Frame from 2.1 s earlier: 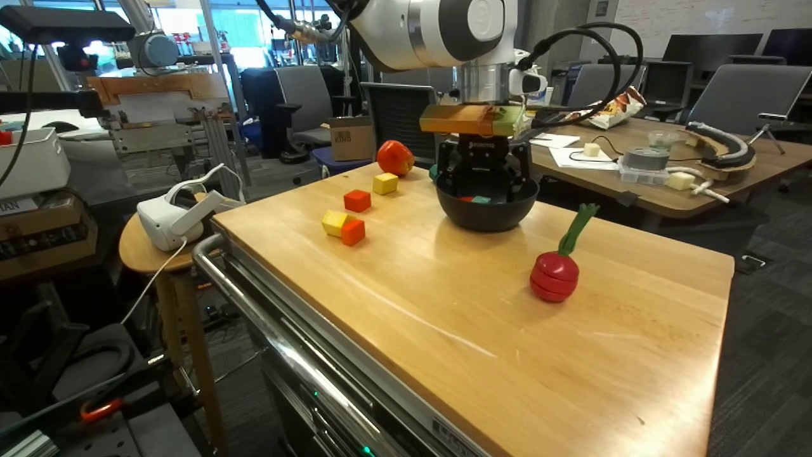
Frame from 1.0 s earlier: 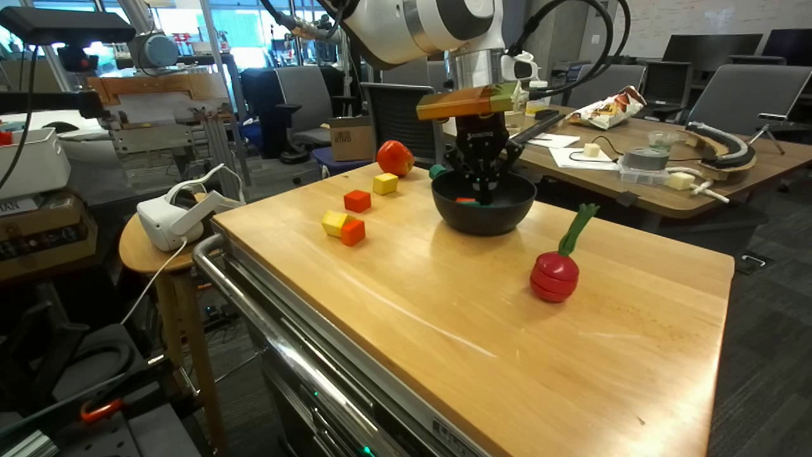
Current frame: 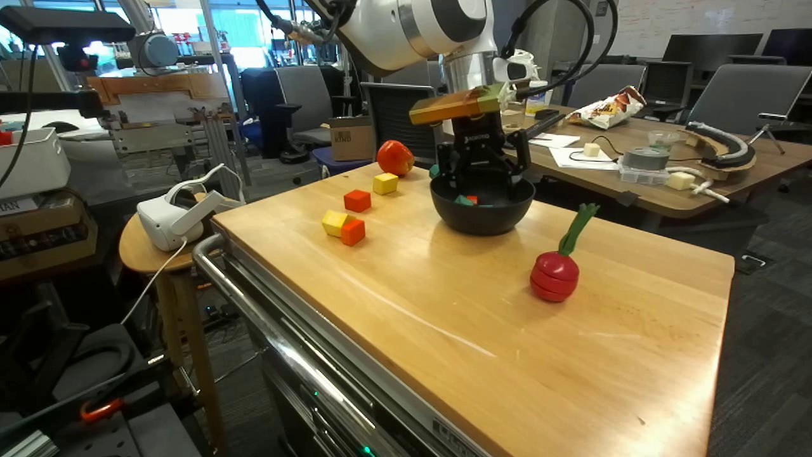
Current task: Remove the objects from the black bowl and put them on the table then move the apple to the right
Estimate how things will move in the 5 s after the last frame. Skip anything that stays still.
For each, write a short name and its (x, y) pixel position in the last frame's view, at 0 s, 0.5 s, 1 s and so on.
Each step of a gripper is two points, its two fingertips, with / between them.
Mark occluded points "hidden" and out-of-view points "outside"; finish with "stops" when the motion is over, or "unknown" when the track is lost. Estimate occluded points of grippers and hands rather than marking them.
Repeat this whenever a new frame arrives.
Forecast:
red cube: (471, 204) (463, 202) (468, 205) (470, 205) (468, 203) (468, 203) (467, 203) (467, 197) (449, 169) (374, 173) (324, 191)
large green cube: (463, 208) (454, 206) (455, 208) (451, 208) stops
black bowl: (482, 203) (472, 199) (471, 201) (472, 202) (472, 202) (472, 202) (470, 200) stops
gripper: (511, 200)/(466, 203) (497, 217)/(450, 213) (487, 224)/(453, 218) (479, 214)/(471, 212) (490, 184)/(480, 182) (481, 198)/(448, 186) (483, 216)/(443, 200) (476, 215)/(458, 208) (470, 180)/(452, 175) (378, 181)/(359, 178) (326, 200)/(307, 198)

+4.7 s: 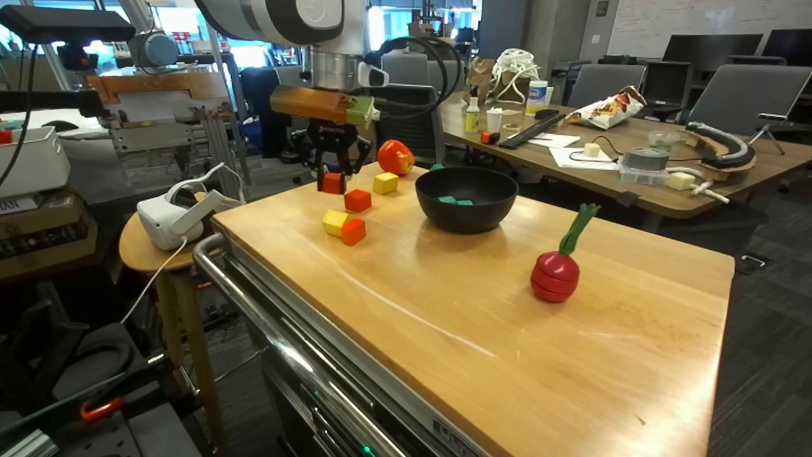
red cube: (334, 183) (315, 198) stops
large green cube: (447, 208) (447, 208) (447, 208) (447, 208) (447, 208) (447, 208) (447, 208) (448, 209) (453, 186) (414, 171) (364, 204)
small green cube: (464, 211) (464, 211) (464, 211) (464, 211) (464, 211) (464, 211) (464, 209) (463, 207) (466, 183) (431, 169) (380, 202)
gripper: (344, 193)/(325, 191) (322, 205)/(302, 205) (366, 177)/(323, 177) (461, 143)/(408, 146) (466, 166)/(414, 166) (475, 194)/(427, 190) (478, 224)/(429, 217) (470, 227)/(438, 223) (476, 205)/(445, 202) (450, 174)/(414, 171) (376, 234)/(343, 220)

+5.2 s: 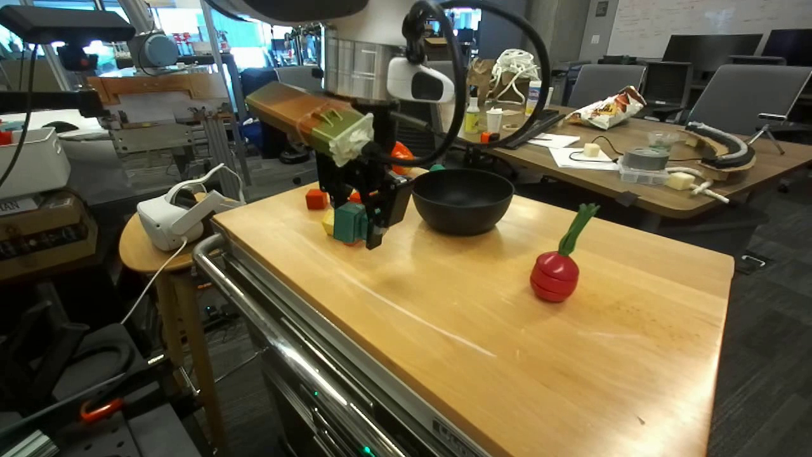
large green cube: (348, 225) (359, 227) (355, 248) stops
small green cube: (362, 223) (373, 227) (396, 256) stops
gripper: (372, 247)/(343, 230) (382, 249)/(355, 231) (391, 251)/(354, 231) (403, 188)/(354, 176) (376, 103)/(326, 104) (383, 109)/(332, 111) (390, 91)/(343, 101) (394, 114)/(351, 113) (393, 112)/(351, 110) (394, 113)/(351, 111) (401, 117)/(362, 112)

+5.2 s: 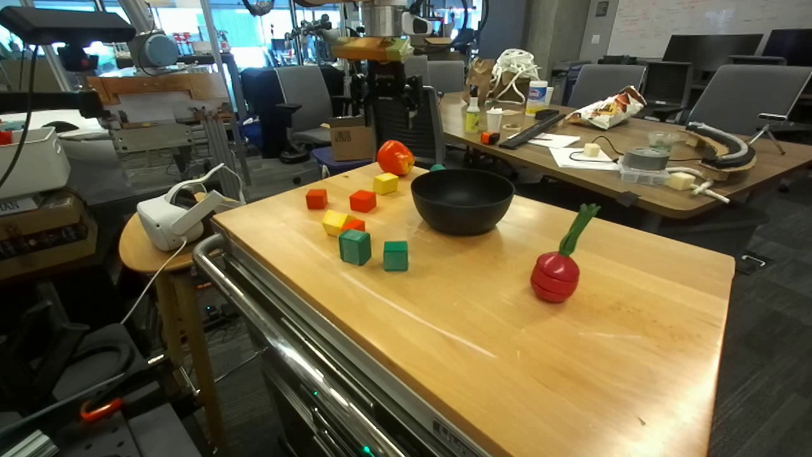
red-orange apple: (395, 159) (395, 159) (395, 159) (394, 158) (392, 156) (397, 153) (428, 119) (468, 117) (498, 176) (511, 224) (513, 260)
gripper: (408, 129)/(371, 127) (409, 134)/(372, 135) (404, 143)/(369, 143) (407, 148)/(373, 148) (407, 156)/(376, 155) (410, 155)/(379, 154) (441, 119)/(411, 120) (483, 111)/(449, 117) (511, 158)/(477, 158) (541, 296)/(504, 260) (547, 403)/(504, 329)

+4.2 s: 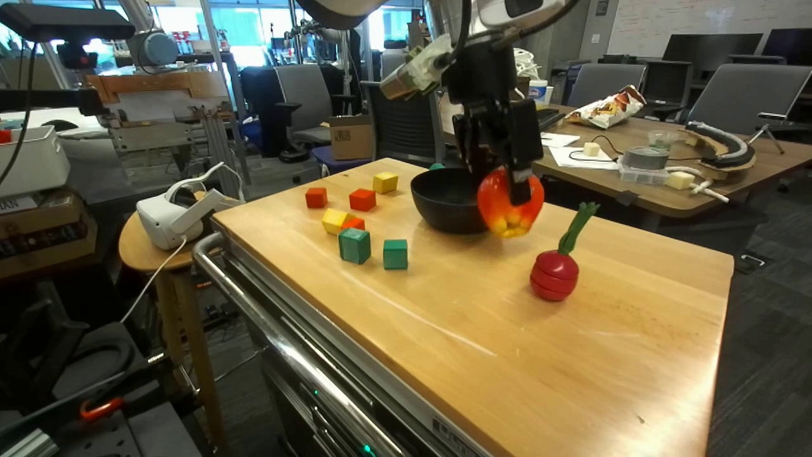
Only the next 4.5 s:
small green cube: (396, 256) (396, 256) (396, 256) (395, 256) (385, 252) (375, 248) (368, 245) stops
red-orange apple: (510, 202) (512, 238) (514, 275) (513, 307) (477, 279) (441, 252) (424, 240) (459, 267) (471, 276) (483, 279)
gripper: (521, 205)/(486, 196) (546, 359)/(507, 302) (551, 409)/(505, 331) (514, 317)/(478, 269) (436, 252)/(421, 218) (397, 245)/(399, 204) (413, 257)/(418, 212) (462, 295)/(460, 245) (451, 296)/(449, 246) (469, 308)/(464, 247)

